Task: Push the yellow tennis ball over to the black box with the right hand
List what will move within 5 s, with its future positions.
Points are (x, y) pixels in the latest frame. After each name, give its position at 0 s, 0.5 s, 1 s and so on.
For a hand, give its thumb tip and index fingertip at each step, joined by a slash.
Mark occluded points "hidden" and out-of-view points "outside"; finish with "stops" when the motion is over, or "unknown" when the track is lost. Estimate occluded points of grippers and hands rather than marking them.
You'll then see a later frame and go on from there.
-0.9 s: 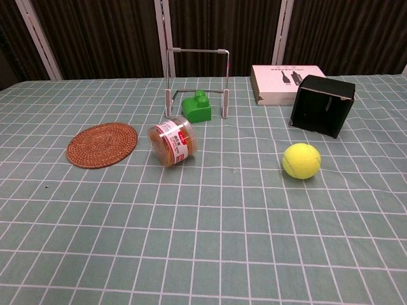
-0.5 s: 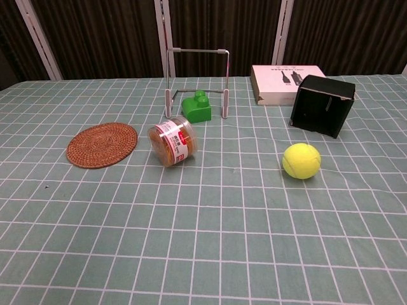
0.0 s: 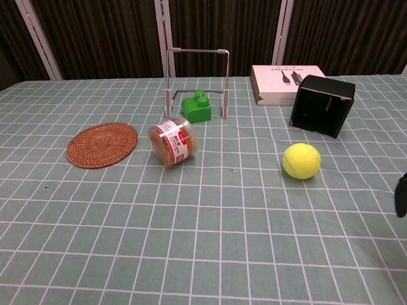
yellow tennis ball: (301, 161) (301, 161) (301, 161) (301, 161) (301, 159) (297, 147) (289, 126) (283, 118) (282, 117) stops
right robot hand: (406, 234)/(401, 215) (326, 228)/(320, 221) (308, 212)/(303, 206) (290, 203)/(285, 196) (282, 197)/(272, 184) (288, 187)/(279, 172) (292, 177)/(282, 147) (285, 172)/(275, 135) (268, 157)/(258, 123) (254, 137)/(249, 105) (253, 128)/(250, 96)

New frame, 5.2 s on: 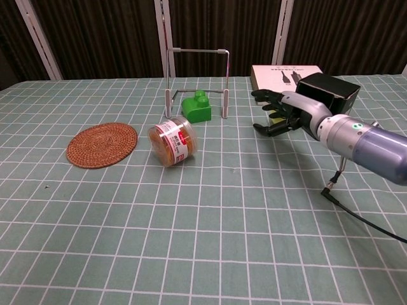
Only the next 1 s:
right robot hand: (254, 125)/(251, 93) (274, 122)/(272, 93) (288, 121)/(287, 92)

